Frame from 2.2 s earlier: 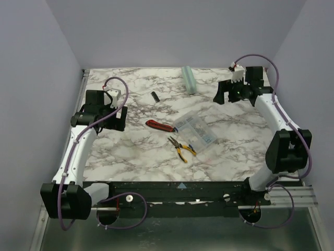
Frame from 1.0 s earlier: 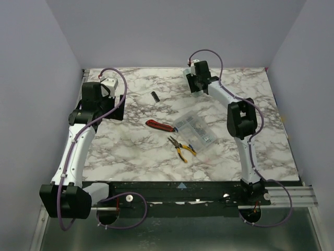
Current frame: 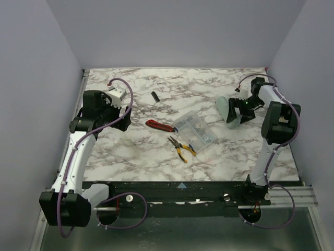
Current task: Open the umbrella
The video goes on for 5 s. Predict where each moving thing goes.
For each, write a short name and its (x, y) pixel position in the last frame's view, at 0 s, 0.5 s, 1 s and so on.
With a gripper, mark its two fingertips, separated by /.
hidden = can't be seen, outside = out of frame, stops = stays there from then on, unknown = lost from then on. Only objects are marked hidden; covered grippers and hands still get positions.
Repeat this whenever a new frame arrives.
mint green umbrella case: (228, 112) (239, 103) (235, 105) (240, 121) (245, 142) (228, 155) (195, 151) (182, 146) (194, 145) (201, 154) (203, 159)
clear plastic organizer box: (195, 131) (195, 131) (195, 131) (195, 131) (195, 131) (192, 129) (186, 123) (185, 114) (186, 107) stops
yellow-handled pliers: (181, 149) (181, 149) (181, 149) (181, 149) (181, 149) (181, 149) (170, 145) (158, 136) (156, 128) stops
red utility knife: (160, 126) (160, 126) (160, 126) (160, 126) (160, 126) (160, 126) (160, 126) (159, 123) (158, 119) stops
robot's left gripper: (115, 114)/(131, 122) (115, 114)/(132, 122) (116, 110)/(132, 119) (116, 106)/(132, 116) (118, 105)/(133, 115) (116, 104)/(132, 115) (114, 107)/(130, 118) (116, 111)/(132, 120) (145, 124)/(155, 138) (173, 155)/(177, 166) (181, 158)/(183, 168)
robot's right gripper: (227, 122)/(240, 123) (239, 107)/(252, 106) (232, 97)/(246, 92) (232, 109)/(240, 105) (243, 146)/(247, 137) (229, 157)/(226, 147) (197, 166)/(193, 157) (176, 139)/(175, 130) (196, 148)/(192, 140) (202, 157)/(197, 150) (206, 163)/(200, 155)

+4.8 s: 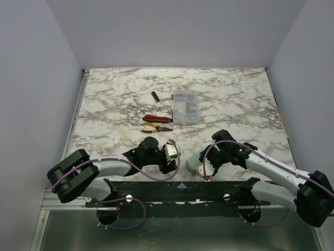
mint green umbrella case: (202, 158) (204, 159) (204, 159) (204, 159) (202, 158) (202, 156) (202, 155) (202, 155) (200, 154) (198, 153) (195, 150)
robot's left gripper: (177, 158)/(179, 168) (184, 162)/(184, 170) (186, 162)/(187, 169) (187, 165)/(187, 165) (186, 161)/(186, 161) (186, 159)/(186, 159) (186, 159)/(186, 159) (188, 162)/(188, 162) (191, 165)/(191, 165) (189, 154)/(189, 154) (186, 145)/(186, 145)
robot's right gripper: (206, 162)/(200, 155) (206, 163)/(201, 155) (206, 163)/(201, 155) (206, 163)/(201, 156) (205, 166)/(196, 151) (205, 158)/(208, 139) (206, 130)/(222, 124) (204, 149)/(219, 155) (202, 150)/(207, 152) (200, 150)/(201, 150) (198, 146)/(198, 146)

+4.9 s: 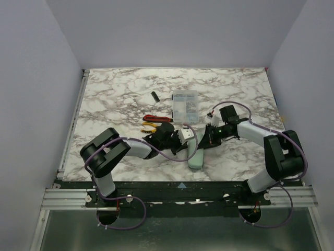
mint green umbrella case: (196, 151) (194, 145) (197, 143) (196, 142) (196, 142) (201, 145) stops
robot's left gripper: (187, 146)/(187, 146) (182, 145)/(182, 146) (186, 150)/(186, 150) (186, 151)/(186, 151) (181, 148)/(181, 148) (176, 145)/(177, 145) (176, 148)/(179, 153) (180, 152)/(182, 159) (184, 152)/(184, 152) (181, 148)/(182, 149) (182, 152)/(184, 158)
robot's right gripper: (199, 148)/(199, 148) (192, 140)/(200, 138) (202, 145)/(211, 133) (202, 149)/(207, 134) (205, 147)/(207, 137) (212, 150)/(212, 140) (210, 147)/(208, 137) (211, 148)/(210, 139) stops

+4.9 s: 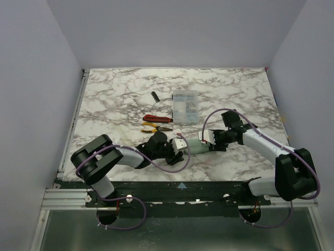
robot's left gripper: (182, 153)/(184, 159) (185, 151)/(186, 154) (184, 149)/(184, 149) (184, 151)/(184, 151) (184, 153)/(184, 153) (190, 157)/(190, 157) (191, 158)/(191, 158) (187, 153)/(187, 153) (192, 141)/(192, 141) (186, 130)/(191, 137) (181, 129)/(188, 137)
robot's right gripper: (212, 149)/(211, 140) (213, 149)/(211, 140) (214, 150)/(212, 141) (215, 151)/(210, 138) (211, 133)/(218, 118) (205, 139)/(218, 139) (205, 141)/(206, 142) (203, 142)/(203, 142) (203, 143)/(204, 143) (203, 139)/(208, 138) (198, 133)/(202, 133)

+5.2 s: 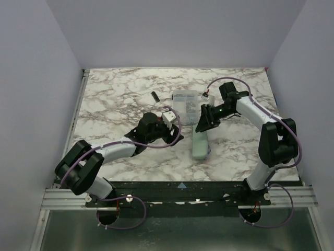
mint green umbrella case: (200, 142) (200, 142) (199, 142) (195, 142) (196, 141) (219, 125) (232, 102) (233, 104) stops
lavender folding umbrella: (202, 143) (202, 143) (202, 143) (200, 144) (202, 143) (225, 125) (237, 98) (238, 81) (219, 73) (190, 89) (183, 107)
robot's left gripper: (177, 128)/(184, 137) (175, 131)/(181, 141) (174, 132)/(181, 141) (174, 132)/(181, 141) (173, 130)/(180, 139) (170, 126)/(177, 135) (162, 111)/(171, 119) (152, 101)/(165, 112) (146, 82)/(160, 94) (158, 84)/(166, 97) (165, 92)/(169, 101)
robot's right gripper: (196, 130)/(200, 131) (214, 136)/(214, 136) (205, 138)/(207, 138) (195, 138)/(203, 139) (195, 140)/(200, 140) (224, 125)/(225, 125) (233, 96)/(235, 95) (236, 83)/(238, 83) (219, 55)/(221, 55) (184, 94)/(185, 92) (180, 108)/(180, 104)

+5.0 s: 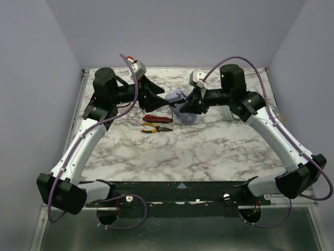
lavender folding umbrella: (183, 108) (182, 110) (182, 110) (181, 108) (180, 109) (179, 112) (177, 113) (172, 111) (170, 109) (168, 107) (167, 101)
robot's left gripper: (165, 92)/(169, 102) (171, 97)/(173, 103) (174, 100)/(175, 103) (171, 93)/(172, 97) (165, 85)/(166, 90) (158, 74)/(163, 87) (150, 75)/(158, 88) (157, 82)/(161, 85) (166, 77)/(168, 78) (166, 70)/(168, 70) (156, 47)/(157, 47)
robot's right gripper: (180, 108)/(180, 105) (179, 111)/(179, 108) (179, 112)/(179, 109) (179, 109)/(179, 105) (180, 116)/(181, 113) (181, 119)/(181, 116) (179, 121)/(180, 118) (172, 116)/(173, 114) (169, 115)/(169, 112) (170, 118)/(170, 116) (172, 122)/(172, 120)

